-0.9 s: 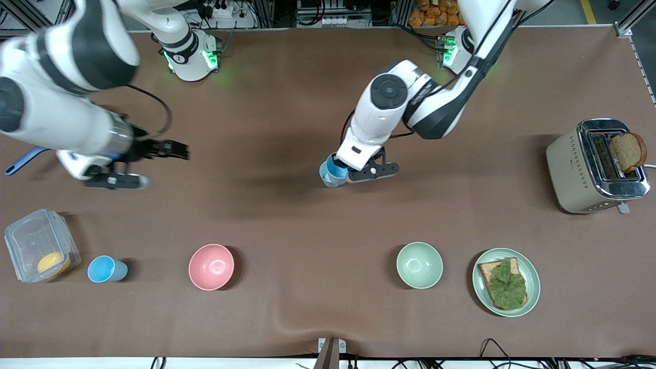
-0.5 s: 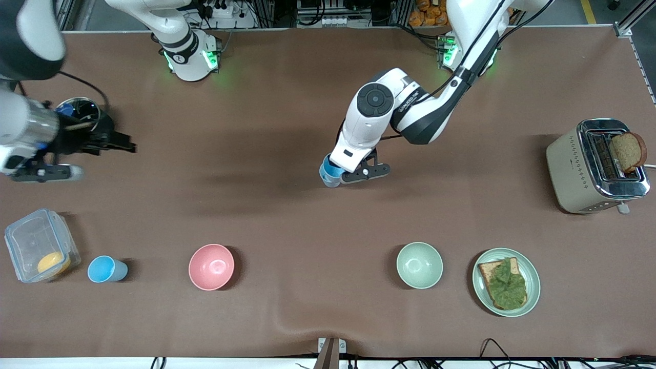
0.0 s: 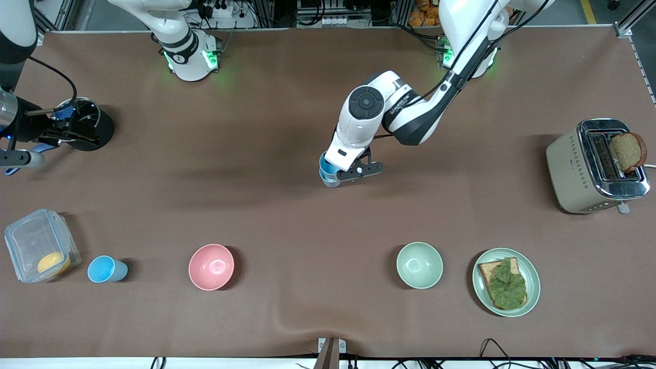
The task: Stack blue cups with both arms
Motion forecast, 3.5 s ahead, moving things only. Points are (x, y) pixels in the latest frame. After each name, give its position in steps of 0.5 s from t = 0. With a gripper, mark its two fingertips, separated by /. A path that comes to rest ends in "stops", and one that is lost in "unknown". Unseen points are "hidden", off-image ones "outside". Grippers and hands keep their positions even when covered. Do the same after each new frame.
robot's left gripper: (341, 164)/(342, 164) (340, 165)/(343, 165) (341, 177)/(364, 171) (445, 187)/(478, 176) (498, 158)/(537, 151) (530, 154)/(572, 151) (543, 145)/(585, 143) (537, 137)/(579, 137)
robot's right gripper: (60, 143)/(97, 141) (51, 131)/(91, 129) (55, 130)/(95, 128) (51, 130)/(92, 128) (39, 129)/(81, 127) (38, 130)/(81, 128) (41, 131)/(84, 128) (63, 134)/(105, 129)

